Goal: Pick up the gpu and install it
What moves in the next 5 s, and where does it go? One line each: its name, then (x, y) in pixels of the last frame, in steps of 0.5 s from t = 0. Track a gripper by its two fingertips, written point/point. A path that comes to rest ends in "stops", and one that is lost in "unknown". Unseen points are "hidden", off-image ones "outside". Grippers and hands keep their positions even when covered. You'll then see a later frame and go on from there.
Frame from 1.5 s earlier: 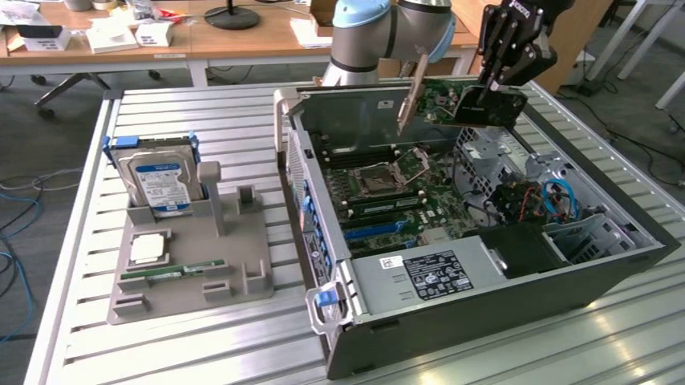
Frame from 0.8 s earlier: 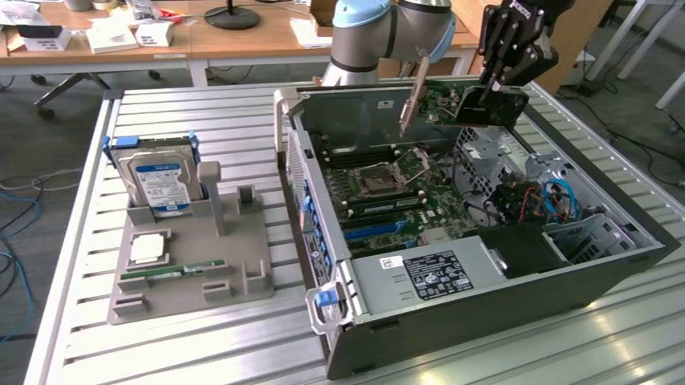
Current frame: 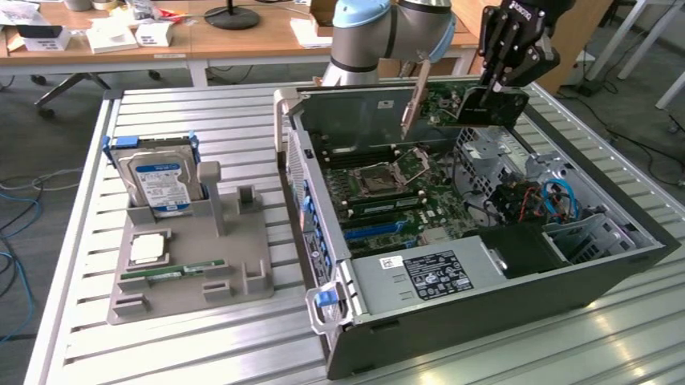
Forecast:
green graphics card with black heatsink: (467, 103) (465, 103) (463, 104) (462, 104) (459, 105) (455, 106) stops

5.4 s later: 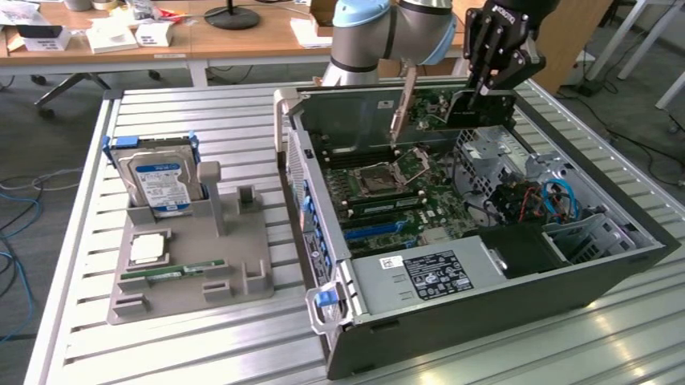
green graphics card with black heatsink: (453, 107) (450, 108) (447, 109) (444, 110) (443, 114) (442, 117) (440, 120) (439, 123) (438, 126) stops
gripper: (469, 99)/(475, 106) (467, 99)/(472, 107) (462, 100)/(468, 107) (460, 101)/(465, 109) (458, 105)/(463, 112) (457, 108)/(462, 116) (456, 111)/(461, 119) (455, 114)/(460, 121) (454, 116)/(459, 124) stops

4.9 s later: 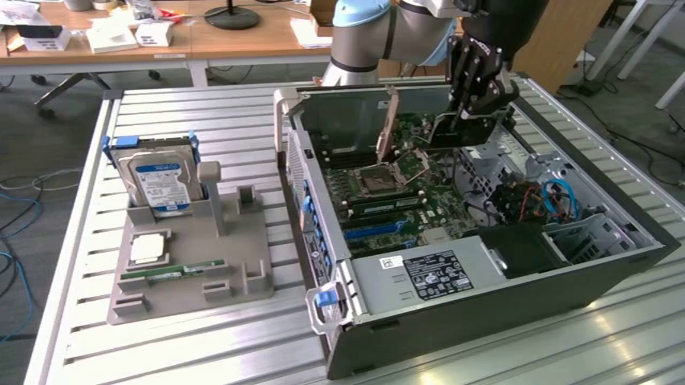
green graphics card with black heatsink: (437, 129) (435, 131) (434, 133) (433, 136) (433, 138) (432, 139) (432, 141) (431, 143) stops
gripper: (452, 120)/(457, 128) (451, 123)/(456, 130) (450, 125)/(455, 133) (449, 127)/(454, 135) (449, 130)/(453, 137) (448, 131)/(452, 139) (447, 133)/(452, 140) (447, 134)/(451, 142) stops

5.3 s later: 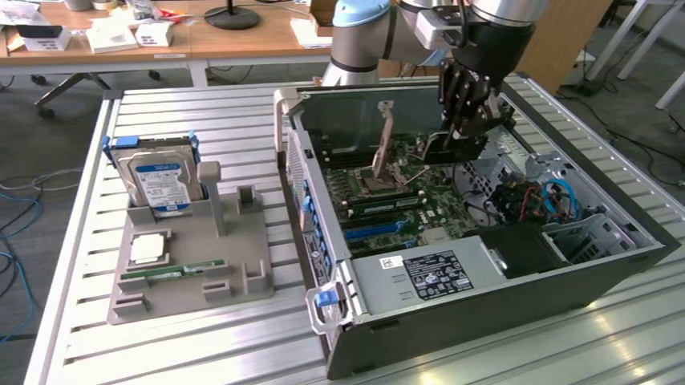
green graphics card with black heatsink: (429, 148) (429, 148) (428, 149) (428, 150) (427, 151) (426, 152) (424, 152) (422, 152) (420, 153) stops
gripper: (445, 139)/(449, 146) (444, 140)/(449, 148) (444, 141)/(448, 149) (444, 142)/(448, 150) (443, 143)/(447, 151) (443, 144)/(447, 152) (440, 144)/(444, 152) (438, 145)/(443, 152) (435, 145)/(440, 153) stops

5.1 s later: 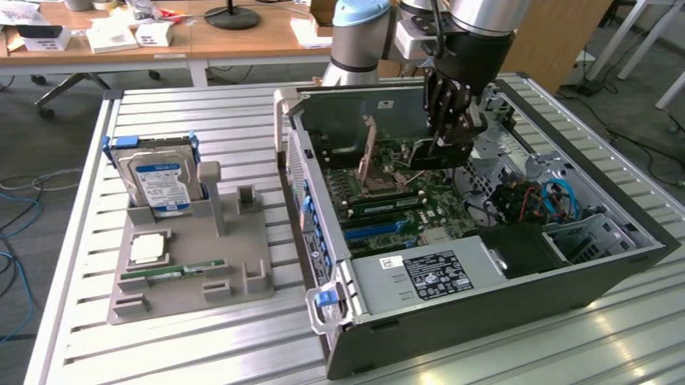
green graphics card with black heatsink: (415, 154) (413, 154) (412, 154) (410, 155) (409, 156) (408, 157) (407, 158) (406, 159) (404, 161) stops
gripper: (431, 146)/(435, 153) (429, 146)/(433, 154) (427, 146)/(432, 154) (426, 146)/(430, 154) (425, 146)/(429, 154) (423, 146)/(427, 154) (422, 147)/(426, 155) (422, 149)/(426, 157) (421, 152)/(425, 160) stops

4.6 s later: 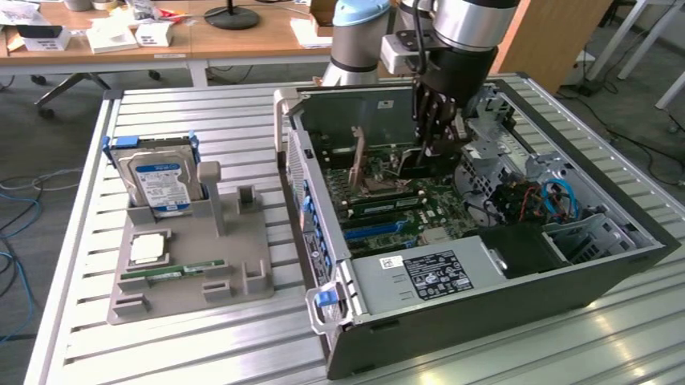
green graphics card with black heatsink: (404, 164) (403, 166) (402, 168) (401, 169) (401, 170) (400, 171) (400, 173) stops
gripper: (420, 155)/(424, 162) (419, 157)/(423, 165) (418, 159)/(422, 166) (418, 160)/(421, 168) (417, 162)/(421, 169) (417, 163)/(420, 171) stops

